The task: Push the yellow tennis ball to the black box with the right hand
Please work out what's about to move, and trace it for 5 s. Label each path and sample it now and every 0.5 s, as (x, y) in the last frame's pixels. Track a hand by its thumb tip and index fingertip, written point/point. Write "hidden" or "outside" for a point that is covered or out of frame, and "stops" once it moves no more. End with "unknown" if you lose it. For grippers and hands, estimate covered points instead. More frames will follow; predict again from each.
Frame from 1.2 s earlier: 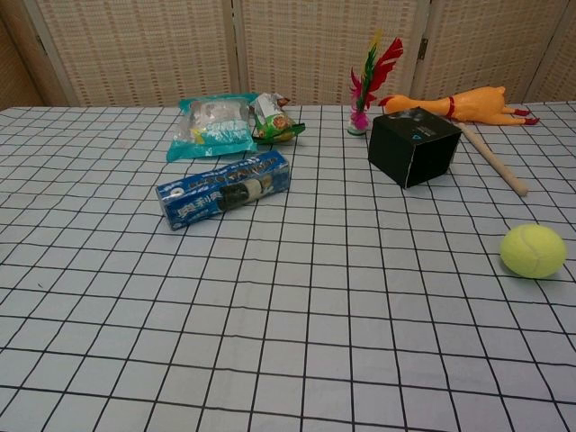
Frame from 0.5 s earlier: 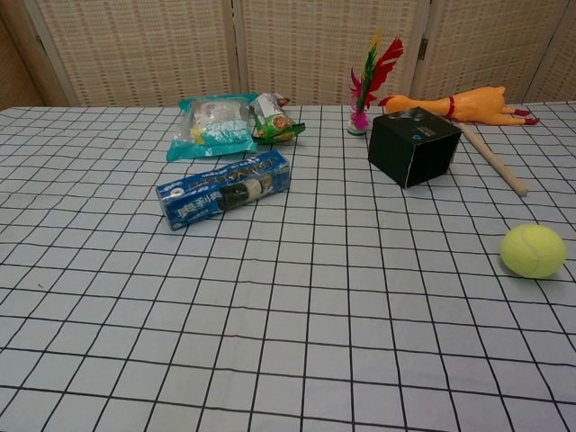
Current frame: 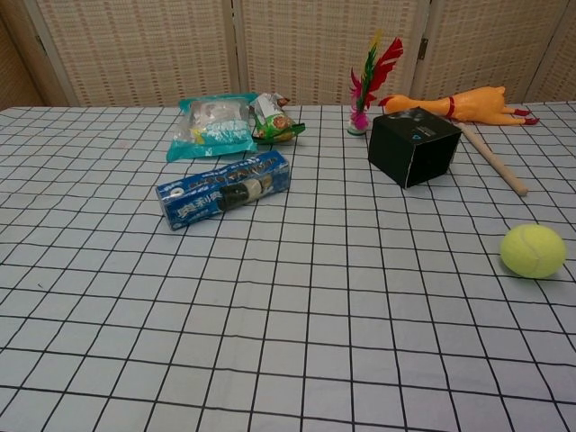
yellow tennis ball: (533, 251) (533, 251) (524, 245) (509, 233) (490, 217) (476, 203) (464, 193) (453, 187) (449, 185) (442, 178) (431, 170)
right robot hand: outside (574, 301)/(574, 281) (572, 297)/(563, 283) (555, 285)/(540, 277) (525, 263)/(511, 256) (508, 242)/(496, 236) (502, 228)/(492, 222) (493, 225)/(483, 219) (480, 230)/(470, 225) (471, 224)/(459, 220) (459, 219)/(432, 204)

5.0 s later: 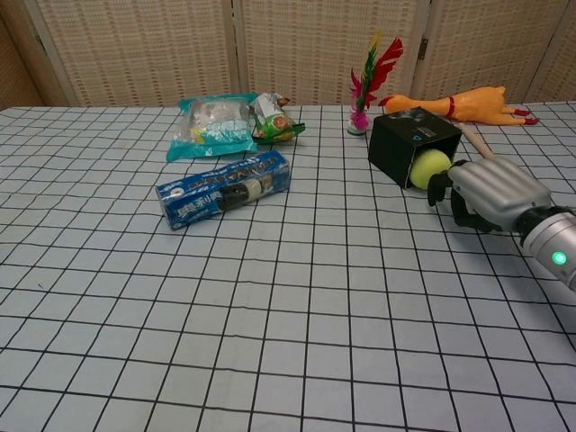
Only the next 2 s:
yellow tennis ball: (431, 170) (428, 167) (420, 159) (411, 151) (409, 149)
right robot hand: (459, 219)/(432, 204) (444, 204)/(431, 192) (436, 216)/(420, 172) (429, 223)/(410, 151) (429, 227)/(407, 149)

